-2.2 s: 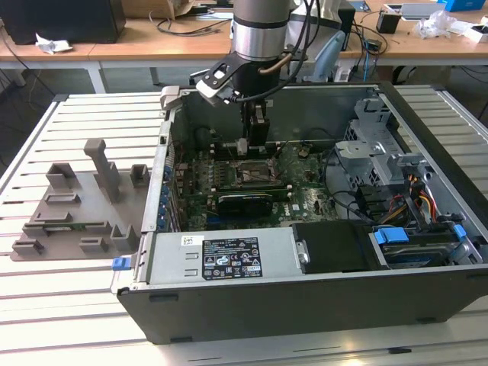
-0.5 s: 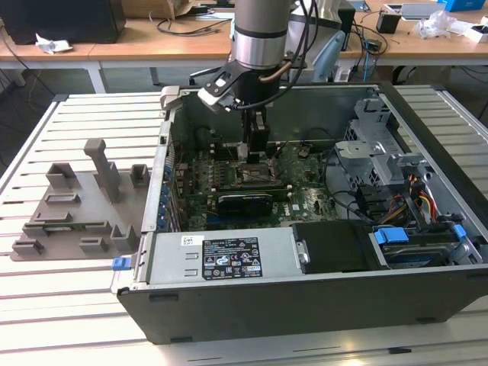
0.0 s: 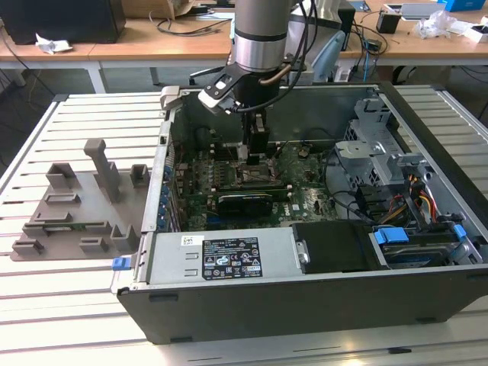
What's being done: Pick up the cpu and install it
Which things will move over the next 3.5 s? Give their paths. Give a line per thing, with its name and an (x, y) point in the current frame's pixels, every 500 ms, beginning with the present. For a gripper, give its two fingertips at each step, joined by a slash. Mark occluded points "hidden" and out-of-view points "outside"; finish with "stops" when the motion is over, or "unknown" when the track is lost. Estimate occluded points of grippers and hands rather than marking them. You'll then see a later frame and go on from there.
square silver CPU: (248, 153) (248, 156) (248, 159) (249, 162) (251, 166) (252, 169) stops
gripper: (252, 167)/(249, 152) (252, 169)/(249, 154) (252, 173)/(248, 157) (253, 175)/(249, 159) (254, 178)/(251, 163) (255, 181)/(252, 166) stops

